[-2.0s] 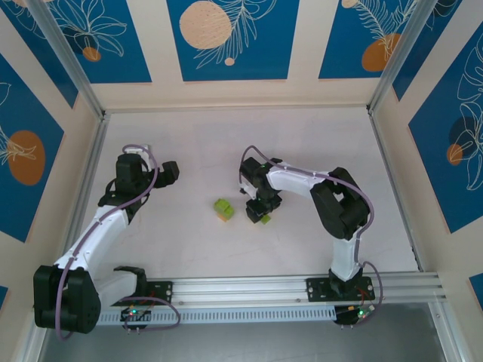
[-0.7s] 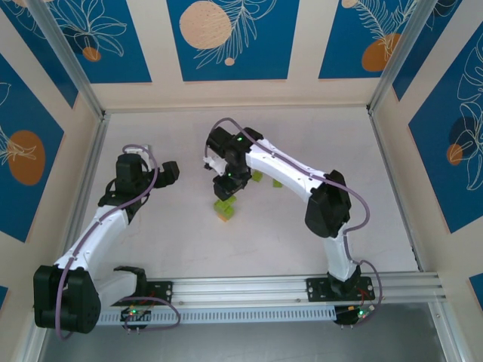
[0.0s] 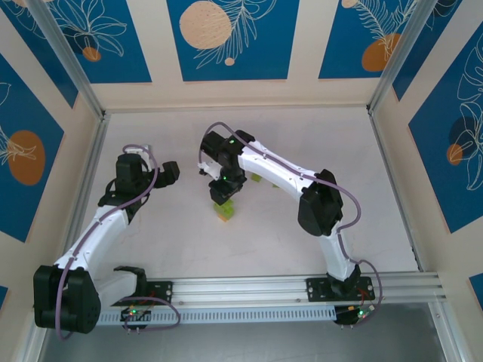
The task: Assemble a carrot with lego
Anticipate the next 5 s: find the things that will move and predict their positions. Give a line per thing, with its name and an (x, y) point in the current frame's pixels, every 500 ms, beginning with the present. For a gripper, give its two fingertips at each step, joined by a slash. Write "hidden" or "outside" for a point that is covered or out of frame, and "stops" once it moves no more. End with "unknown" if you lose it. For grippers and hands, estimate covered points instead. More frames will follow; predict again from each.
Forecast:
green lego brick: (226, 201) (226, 203) (225, 204) (225, 206) (225, 206) (225, 205) (225, 205) (226, 204) (227, 201) (240, 198) (262, 210)
robot's right gripper: (221, 202)/(227, 197) (221, 205)/(227, 200) (222, 207)/(228, 201) (221, 208)/(227, 203) (221, 207)/(227, 201) (221, 207)/(228, 202) (222, 208)/(228, 203) (222, 206)/(229, 201) (221, 203)/(228, 198) (226, 192)/(232, 187) (268, 220)/(276, 217)

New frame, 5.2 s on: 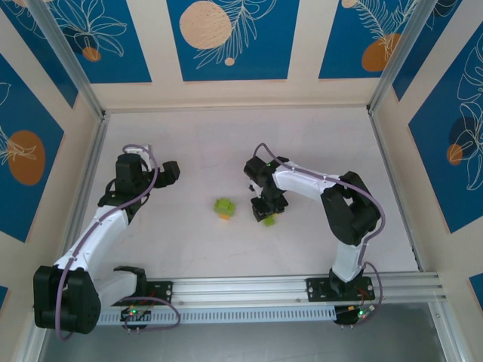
green lego brick: (269, 220) (268, 221) (268, 221) (267, 220) (269, 220) (269, 220) (269, 220) (270, 220) (267, 208) (266, 192) (265, 190)
robot's left gripper: (151, 171)/(175, 166) (151, 171)/(175, 166) (151, 171)/(175, 166) (151, 171)/(175, 166) (151, 171)/(175, 166) (151, 171)/(175, 166) (151, 171)/(175, 166) (156, 176)/(178, 172) (170, 189)/(192, 192) (185, 206)/(205, 211) (192, 221)/(211, 225)
robot's right gripper: (263, 219)/(272, 215) (260, 219)/(271, 214) (261, 219)/(271, 213) (259, 215)/(270, 210) (259, 216)/(270, 209) (260, 216)/(271, 210) (261, 217)/(270, 212) (262, 217)/(270, 212) (258, 205)/(265, 200) (259, 187)/(266, 183) (258, 187)/(266, 182)

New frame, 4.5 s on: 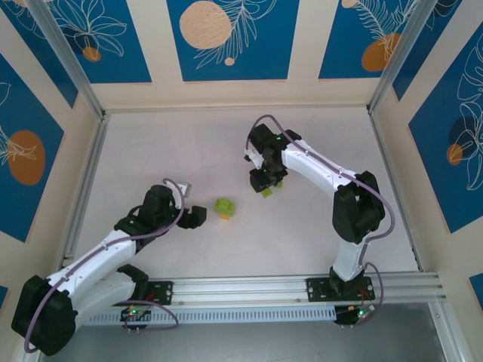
green lego brick: (266, 192) (265, 190) (264, 190) (260, 190) (246, 193) (241, 198) (237, 199) (232, 200) (228, 201) stops
robot's left gripper: (184, 205)/(204, 210) (191, 220)/(210, 224) (197, 214)/(216, 219) (197, 214)/(217, 218) (195, 213)/(215, 217) (193, 212)/(213, 214) (193, 210)/(213, 212) (192, 209)/(212, 210) (190, 207)/(210, 209) (182, 209)/(203, 208) (181, 210)/(202, 209)
robot's right gripper: (259, 188)/(266, 184) (258, 187)/(266, 182) (256, 186)/(264, 182) (255, 185)/(262, 181) (238, 187)/(245, 181) (233, 197)/(239, 191) (229, 196)/(235, 190) (225, 200)/(230, 194) (220, 201)/(226, 195) stops

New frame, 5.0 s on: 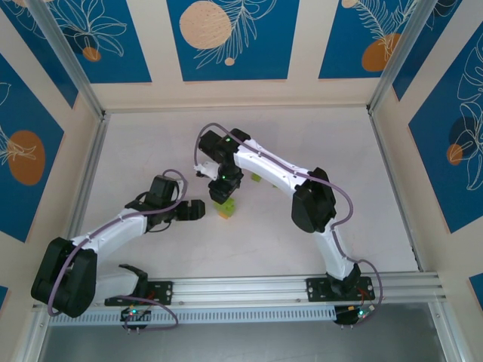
orange and green lego stack: (225, 208) (225, 208) (225, 208) (226, 209) (226, 209) (226, 209) (226, 210) (229, 215) (234, 222) (236, 230) (228, 238)
green lego brick: (226, 202) (227, 203) (227, 204) (227, 204) (229, 204) (229, 205) (229, 205) (232, 210) (236, 218) (237, 225) (229, 233)
robot's right gripper: (220, 201)/(225, 195) (221, 203)/(226, 197) (221, 203)/(226, 197) (221, 204)/(226, 197) (223, 204)/(228, 198) (224, 205)/(229, 200) (222, 204)/(227, 199) (222, 205)/(227, 200) (226, 204)/(230, 199) (231, 228)/(233, 220) (225, 236)/(226, 228)

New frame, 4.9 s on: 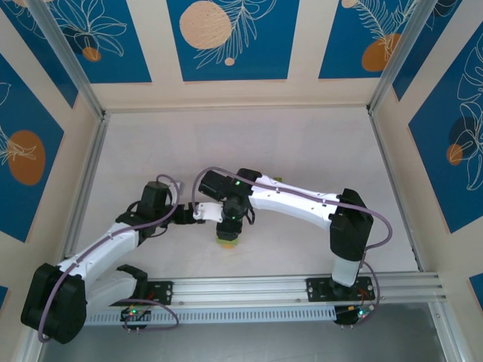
robot's left gripper: (181, 209)/(201, 209) (181, 209)/(202, 208) (182, 208)/(202, 208) (194, 197)/(213, 204) (207, 201)/(220, 227) (229, 225)/(234, 253) (227, 218)/(235, 245) (229, 220)/(236, 242) (225, 221)/(232, 241) (227, 224)/(232, 243) (229, 228)/(231, 241)
robot's right gripper: (225, 236)/(226, 228) (227, 238)/(227, 230) (227, 241)/(228, 222) (241, 176)/(258, 161) (266, 183)/(286, 178) (268, 190)/(288, 188) (261, 185)/(279, 182) (261, 184)/(278, 181) (259, 183)/(276, 179) (264, 183)/(281, 180) (271, 184)/(288, 182)

